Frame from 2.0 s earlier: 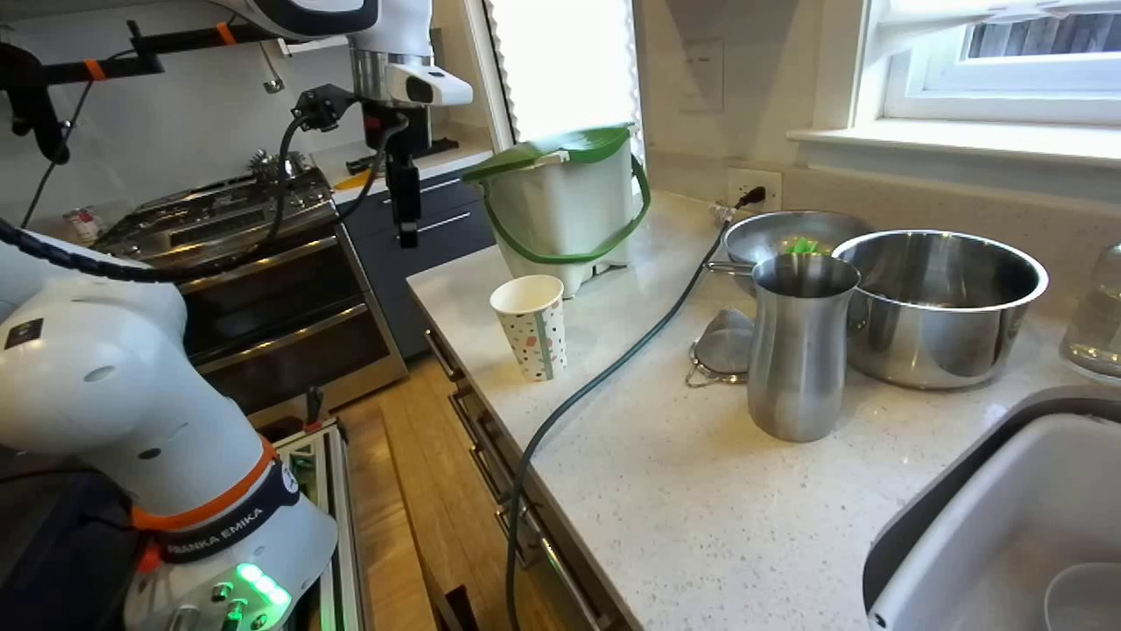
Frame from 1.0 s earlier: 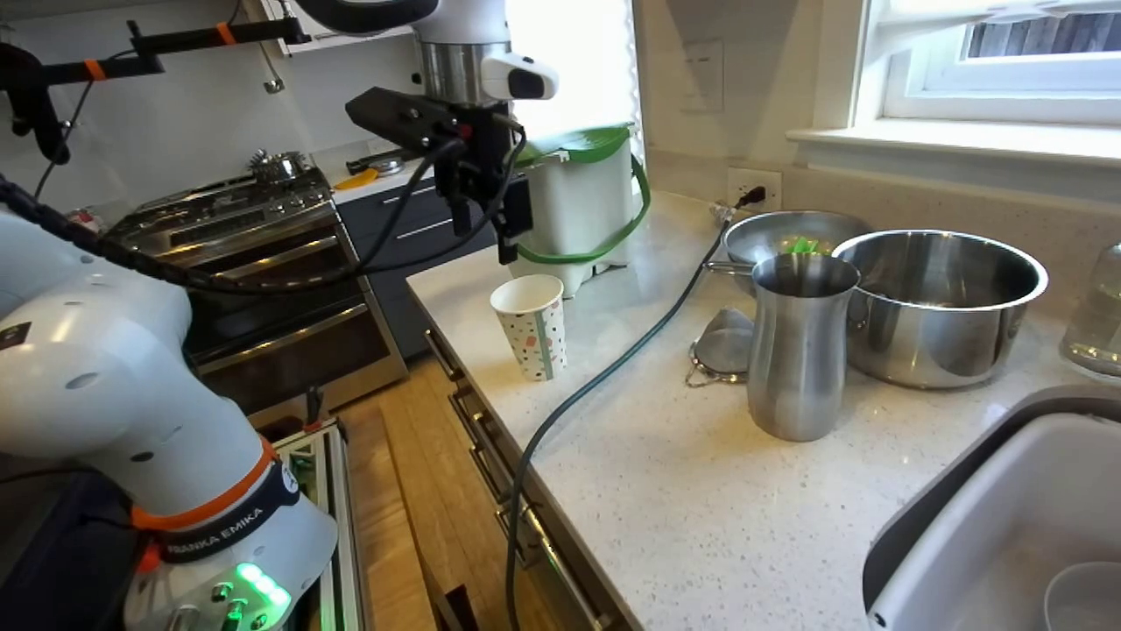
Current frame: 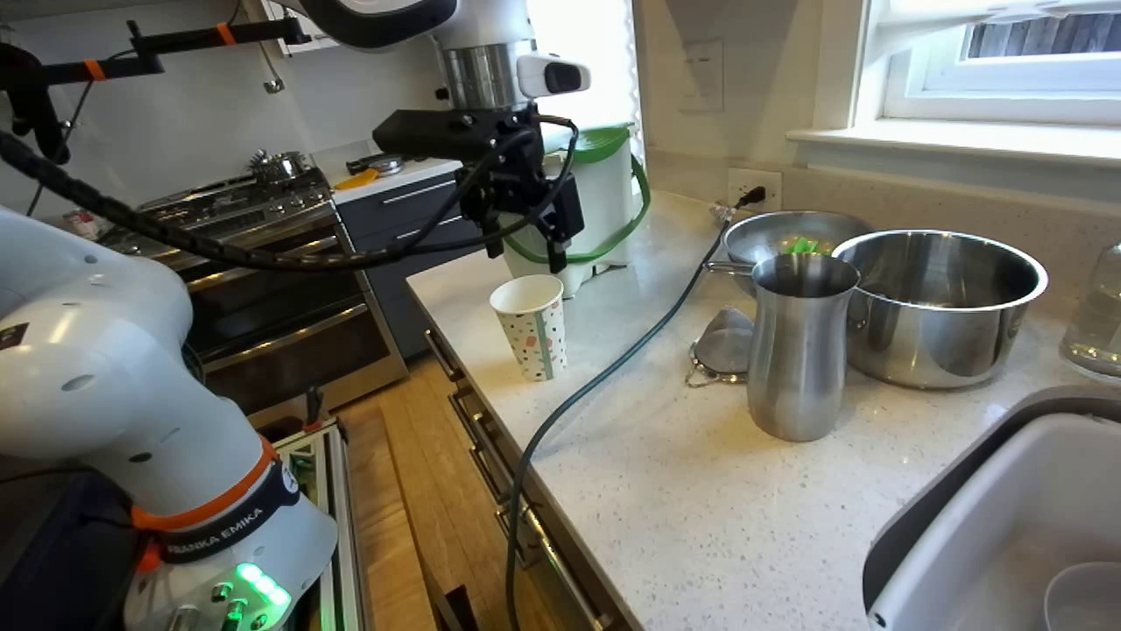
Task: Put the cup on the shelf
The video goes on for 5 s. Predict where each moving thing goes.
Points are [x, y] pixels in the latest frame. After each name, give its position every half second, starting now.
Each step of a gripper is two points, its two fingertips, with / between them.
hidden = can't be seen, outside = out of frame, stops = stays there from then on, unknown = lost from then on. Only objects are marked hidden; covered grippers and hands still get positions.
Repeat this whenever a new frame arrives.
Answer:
patterned paper cup: [531, 326] [531, 326] [537, 327] [548, 315] [537, 240] [538, 152] [545, 66] hidden hidden hidden hidden
gripper: [558, 270]/[499, 258] [568, 310]/[511, 292] [585, 332]/[551, 319] [572, 322]/[570, 321] [560, 242]/[559, 242] [552, 116]/[551, 116] [561, 80]/[559, 80] outside outside outside outside

